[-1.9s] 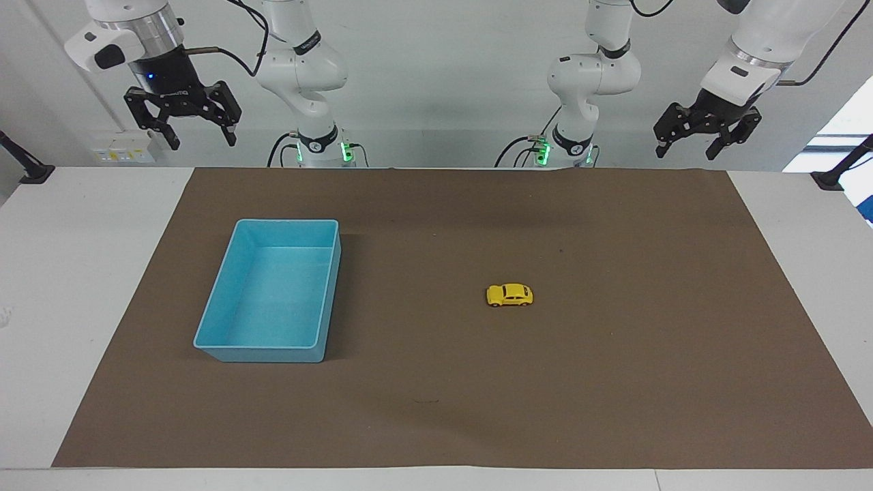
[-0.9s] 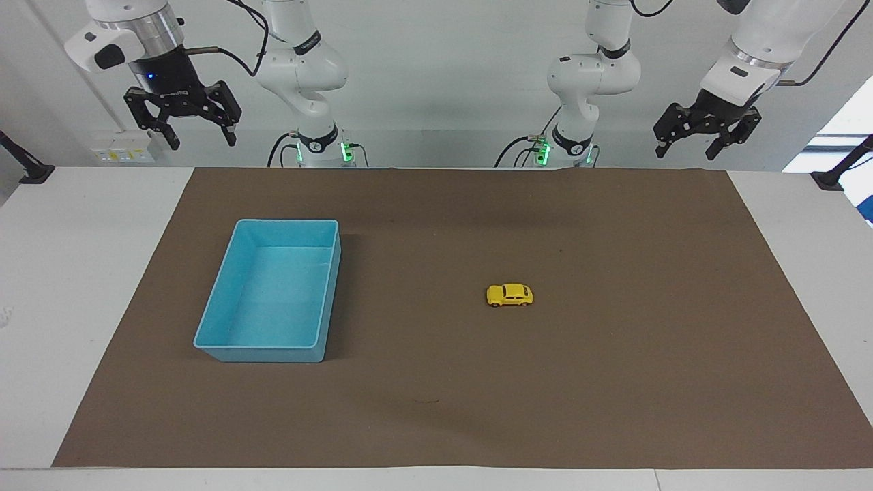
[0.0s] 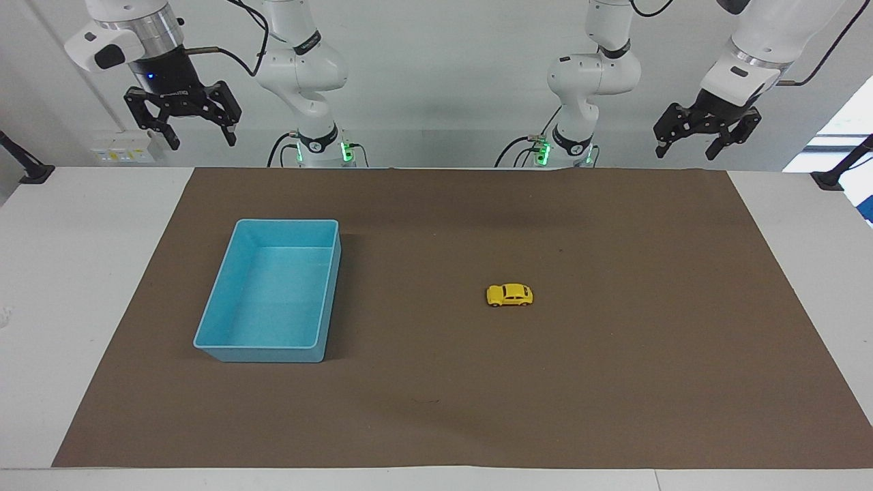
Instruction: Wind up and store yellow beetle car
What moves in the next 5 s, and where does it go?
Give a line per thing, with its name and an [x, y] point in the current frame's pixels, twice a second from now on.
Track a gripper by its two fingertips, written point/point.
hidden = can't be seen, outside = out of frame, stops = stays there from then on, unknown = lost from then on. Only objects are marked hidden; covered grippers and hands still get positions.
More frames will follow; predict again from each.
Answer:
robot's left gripper: [663, 155]/[710, 156] [663, 155]/[710, 156] [663, 155]/[710, 156] [663, 155]/[710, 156] [661, 155]/[708, 156] [657, 162]/[700, 158] [629, 194]/[662, 179] [610, 219]/[629, 194] [584, 249]/[586, 216] [536, 284]/[530, 251] [527, 303]/[517, 271]

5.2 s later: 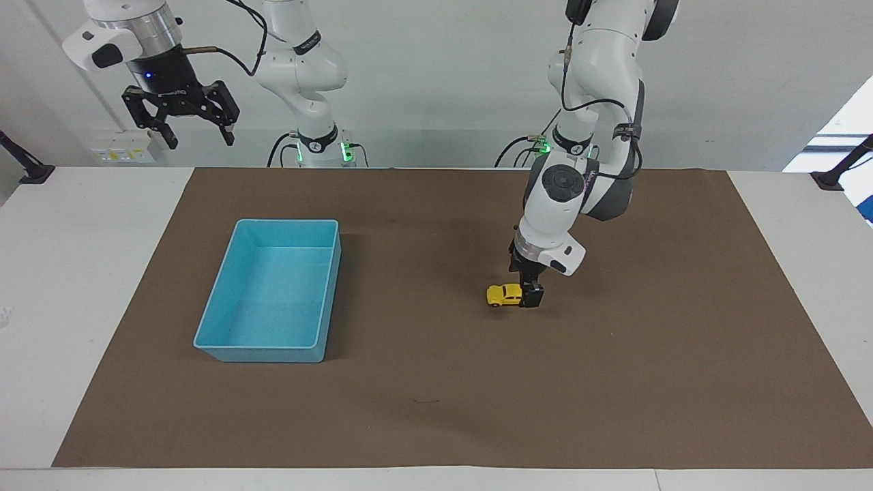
yellow beetle toy car: [509, 295] [509, 295] [509, 295] [510, 297] [512, 297] [525, 299] [539, 302] [550, 304] [554, 304] [542, 305] [480, 309]
robot's left gripper: [524, 306]/[514, 274] [520, 311]/[509, 279] [517, 309]/[509, 287] [514, 306]/[510, 291] [515, 306]/[512, 291] [527, 308]/[523, 292] [544, 311]/[539, 295] [556, 312]/[550, 296] [559, 312]/[553, 296] [566, 318]/[557, 293] [573, 322]/[560, 290]

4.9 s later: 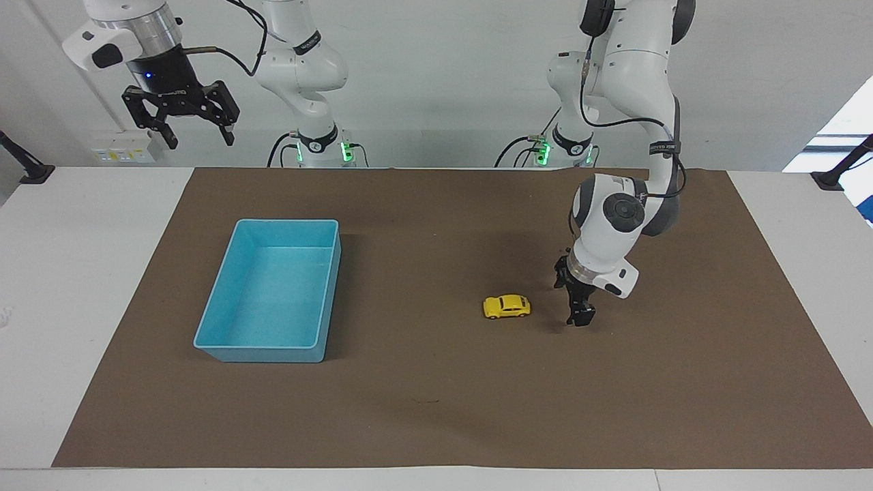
yellow beetle toy car: [507, 307] [409, 315] [360, 319] stops
robot's left gripper: [572, 322]/[559, 289] [574, 322]/[561, 290] [574, 323]/[561, 290] [578, 319]/[568, 286] [591, 311]/[585, 278] [626, 280]/[630, 249] [641, 250]/[661, 227] [641, 223]/[678, 215] [652, 185]/[695, 180] [656, 154]/[701, 151] [657, 150]/[702, 147]
robot's right gripper: [176, 145]/[229, 142] [176, 145]/[229, 142] [175, 145]/[228, 142] [174, 144]/[227, 142] [182, 142]/[234, 139] [192, 144]/[246, 135] [196, 152]/[247, 134] [212, 174]/[257, 149] [243, 213]/[279, 182] [269, 248]/[299, 215] [312, 294]/[332, 259]

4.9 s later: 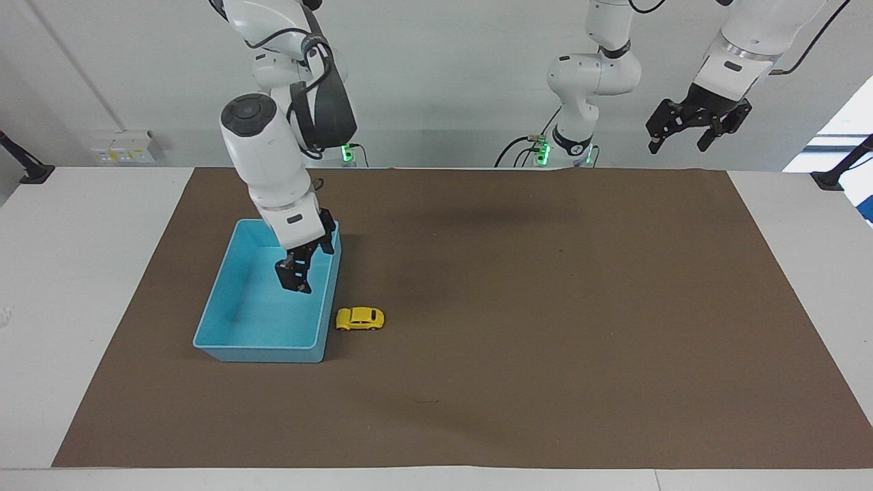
yellow beetle toy car: [360, 319] [360, 319] [360, 319] [360, 319] [360, 319] [363, 316] [362, 313] [357, 300] [335, 288] [298, 279] [277, 274]
robot's left gripper: [656, 150]/[701, 147] [659, 150]/[703, 147] [659, 150]/[703, 147] [665, 151]/[710, 147] stops
robot's right gripper: [307, 290]/[328, 255] [327, 316]/[337, 279] [355, 331]/[359, 295] [360, 334]/[364, 299] [363, 333]/[364, 301] [372, 326]/[372, 306] [372, 322]/[372, 304] [367, 315]/[368, 296] [350, 294]/[353, 273] [302, 289]/[305, 269] [282, 283]/[287, 265]

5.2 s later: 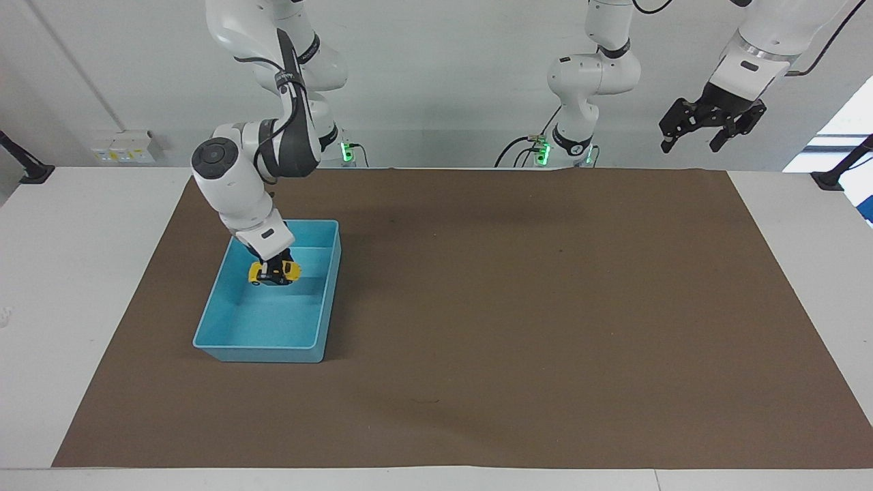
yellow beetle toy car: [274, 273] [273, 280] [278, 288] stops
robot's right gripper: [284, 283]/[288, 264] [281, 288]/[285, 271] [287, 297]/[291, 280] [286, 301]/[292, 275] [284, 303]/[291, 275] [279, 305]/[286, 276] [276, 300]/[284, 267] [258, 281]/[272, 245] [247, 263]/[274, 229] [226, 233]/[266, 205] [211, 211]/[259, 191]

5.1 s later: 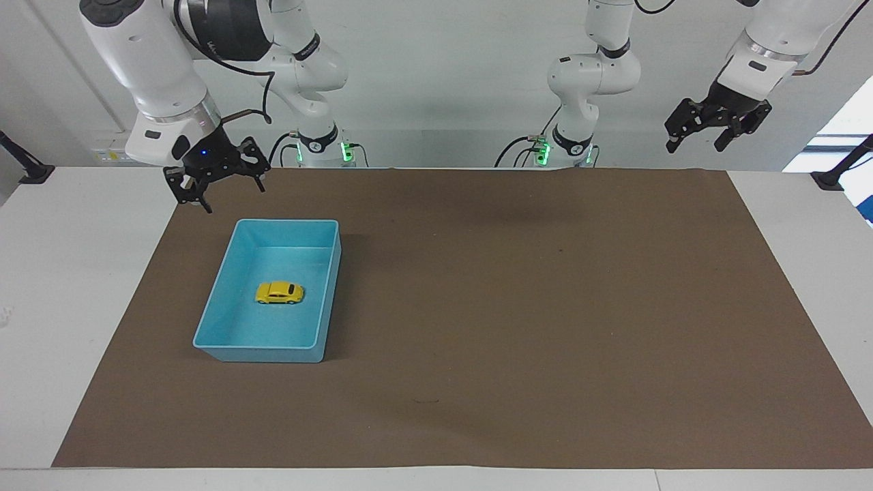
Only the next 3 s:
robot's right gripper: [211, 208]/[259, 189] [208, 190]/[259, 183] [194, 177]/[244, 176] [186, 169]/[237, 168] stops

